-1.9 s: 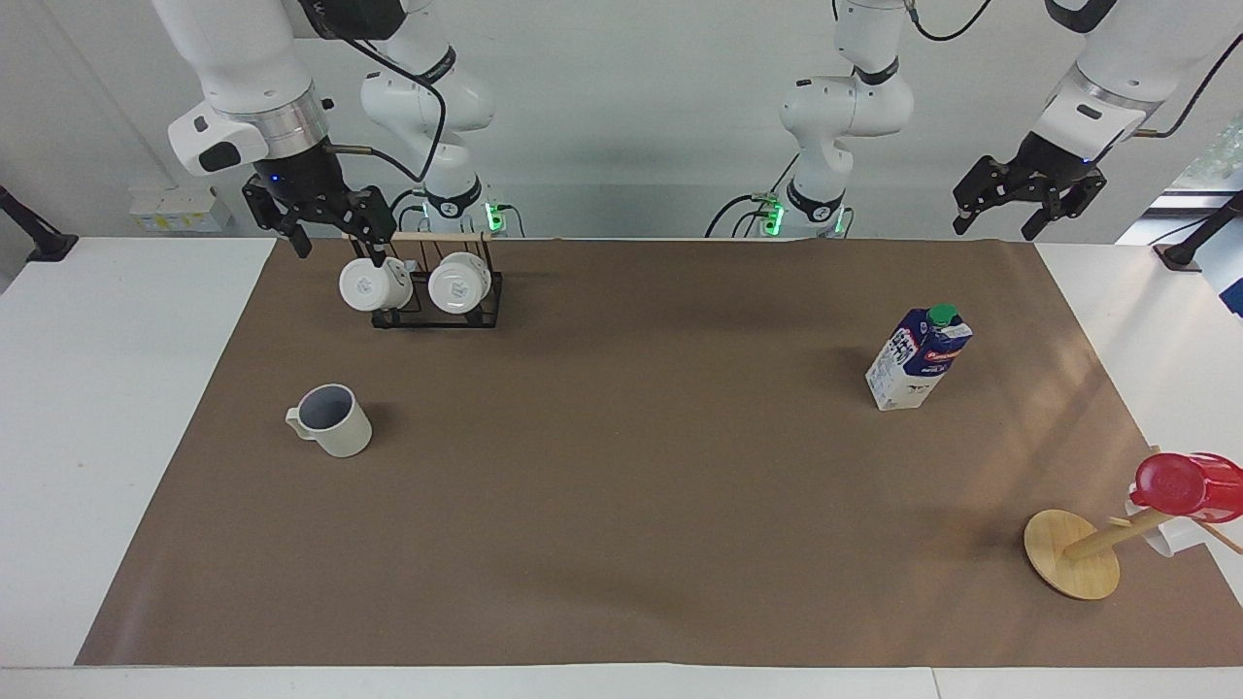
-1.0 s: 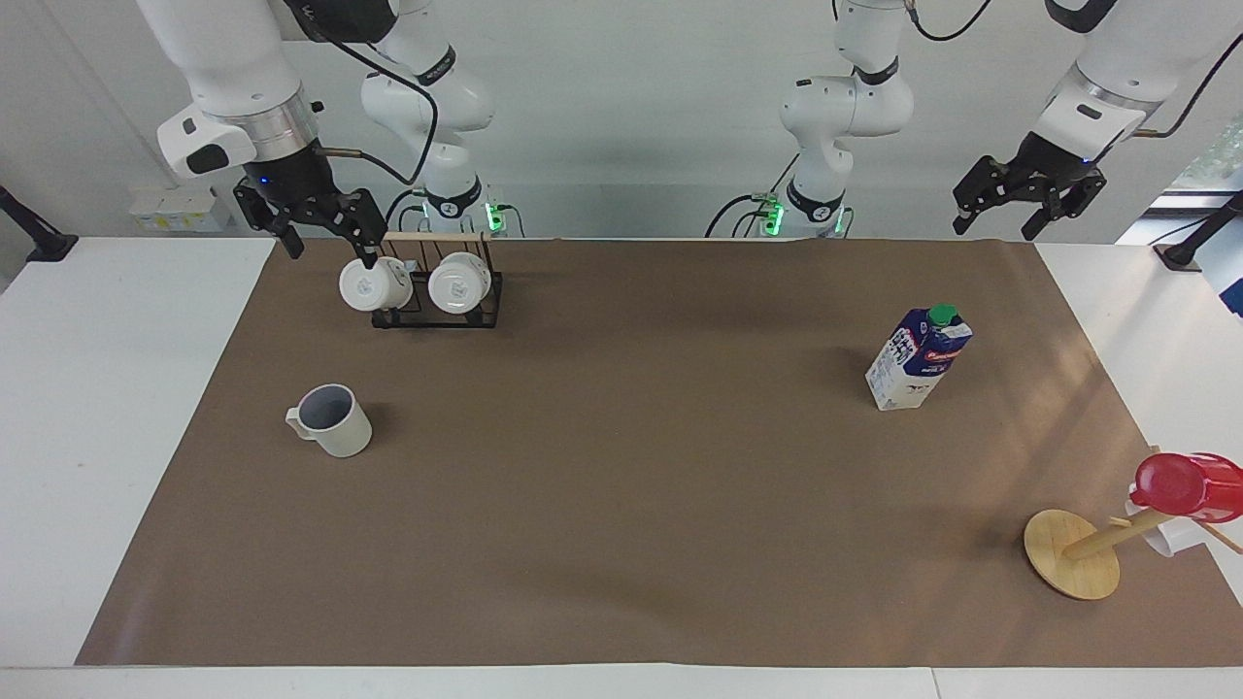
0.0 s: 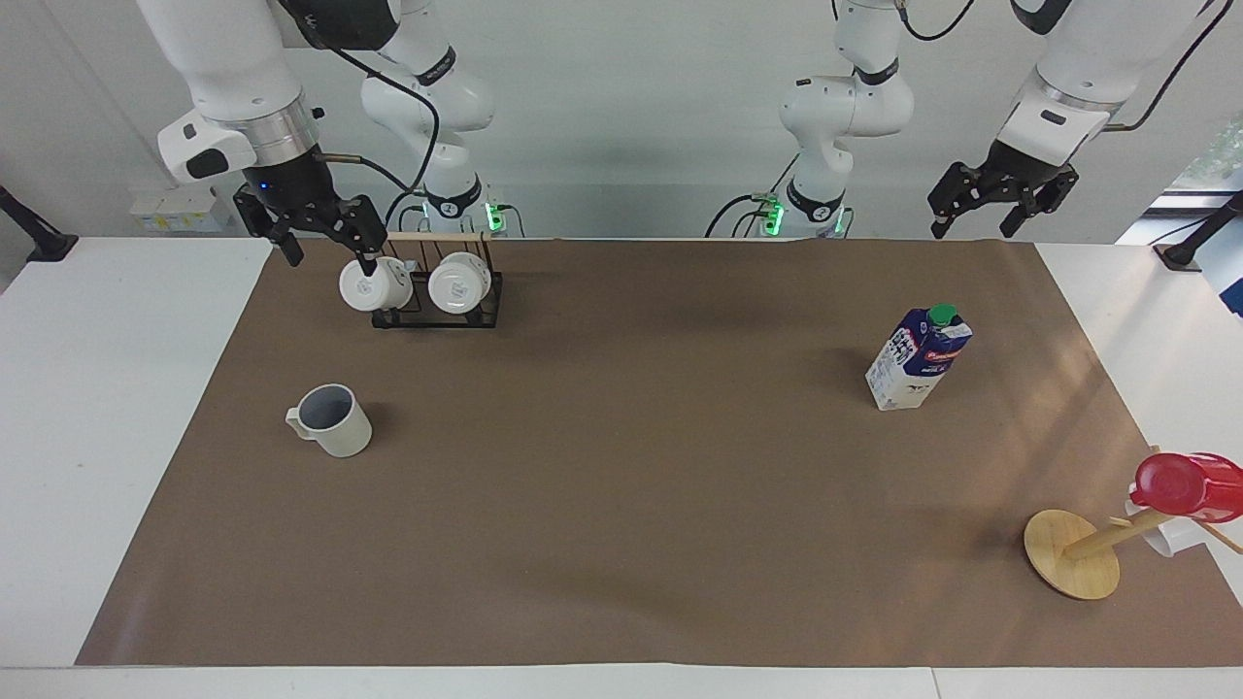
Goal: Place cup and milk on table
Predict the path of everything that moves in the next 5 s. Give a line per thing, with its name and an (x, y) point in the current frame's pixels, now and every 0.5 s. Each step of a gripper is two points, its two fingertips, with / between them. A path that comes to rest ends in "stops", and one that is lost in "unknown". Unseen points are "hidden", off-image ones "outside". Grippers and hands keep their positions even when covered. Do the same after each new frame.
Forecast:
white mug with dark interior: (332, 419) (332, 419) (332, 419) (332, 419) (332, 419) (332, 419) (327, 428) (385, 417) (488, 399) (579, 372) (631, 358)
robot's left gripper: (941, 234)/(1005, 232) (942, 234)/(1005, 232) (947, 234)/(1010, 232) (947, 234)/(1010, 231) (945, 234)/(1009, 231) (948, 234)/(1011, 231) (949, 234)/(1011, 231) (949, 234)/(1011, 231) (947, 237)/(1009, 233) (935, 256)/(996, 253) (930, 287)/(989, 284)
robot's right gripper: (300, 265)/(369, 275) (289, 277)/(359, 285) (280, 314)/(346, 322) (290, 380)/(350, 387) (319, 411)/(374, 417) (332, 431)/(370, 431) (351, 433)/(354, 433) (418, 416)/(421, 416) (532, 393)/(535, 393) (606, 372)/(609, 372) (664, 363)/(666, 363)

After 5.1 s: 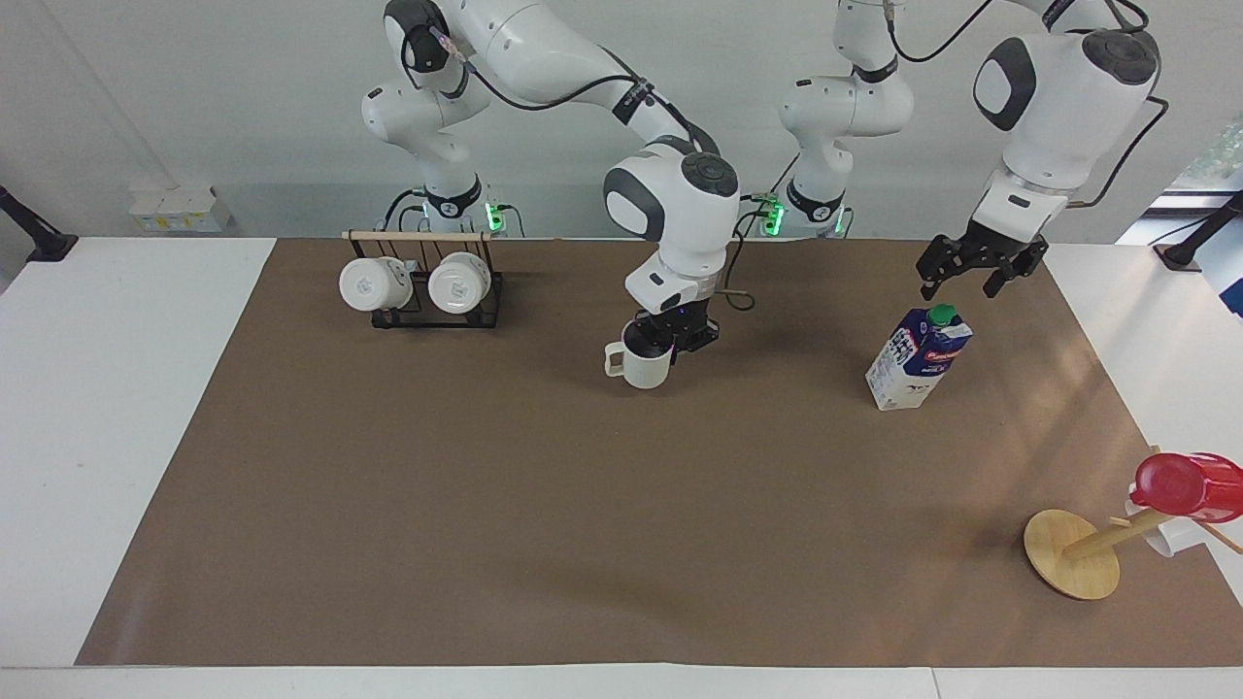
blue and white milk carton: (917, 359) (917, 359) (917, 359) (917, 359) (918, 359) (911, 361) (870, 355) (754, 345) (733, 355) stops
robot's left gripper: (929, 297)/(987, 294) (917, 320)/(973, 318) (912, 328)/(966, 327) (920, 331)/(955, 331) (922, 332)/(951, 331) (921, 330)/(949, 328) (816, 322)/(846, 319) (749, 312)/(778, 310) (728, 330)/(755, 327) (715, 325)/(769, 320) (761, 293)/(821, 288)
robot's right gripper: (669, 363)/(671, 363) (656, 369)/(669, 372) (640, 366)/(682, 380) (560, 344)/(617, 362) (451, 297)/(509, 317) (344, 245)/(412, 259) (332, 226)/(401, 236) stops

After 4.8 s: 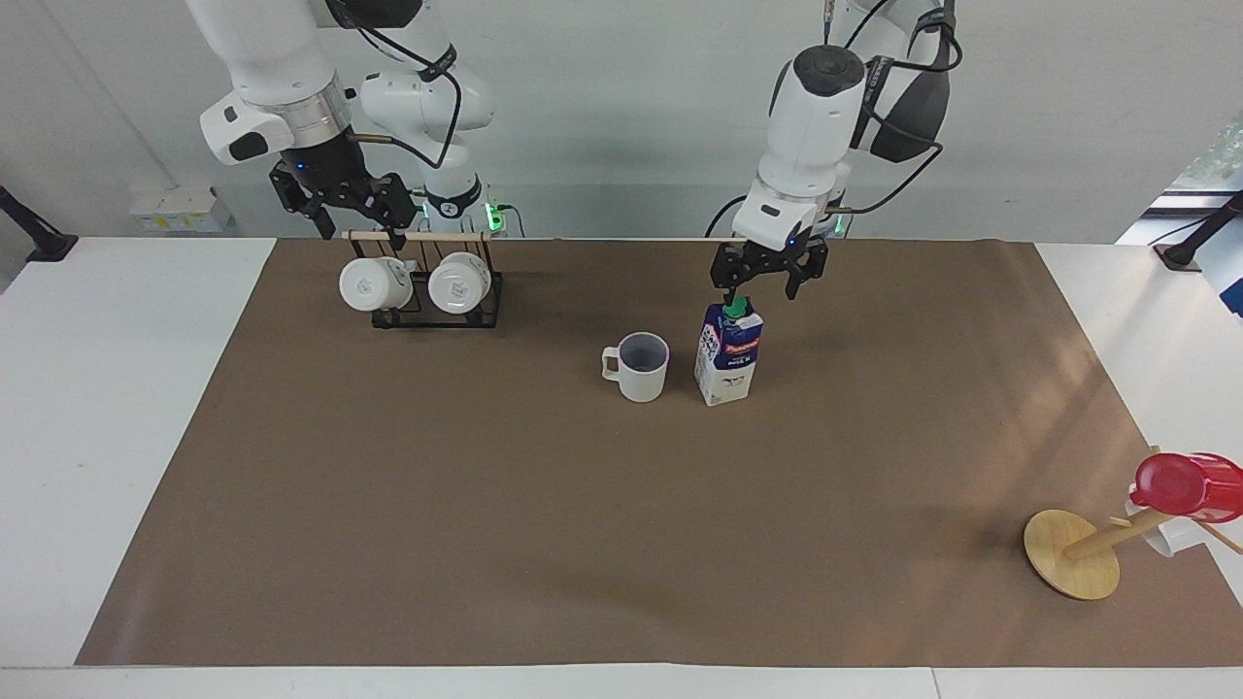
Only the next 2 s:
robot's left gripper: (734, 301)/(791, 295) (849, 282)/(912, 280) (922, 272)/(986, 272) stops

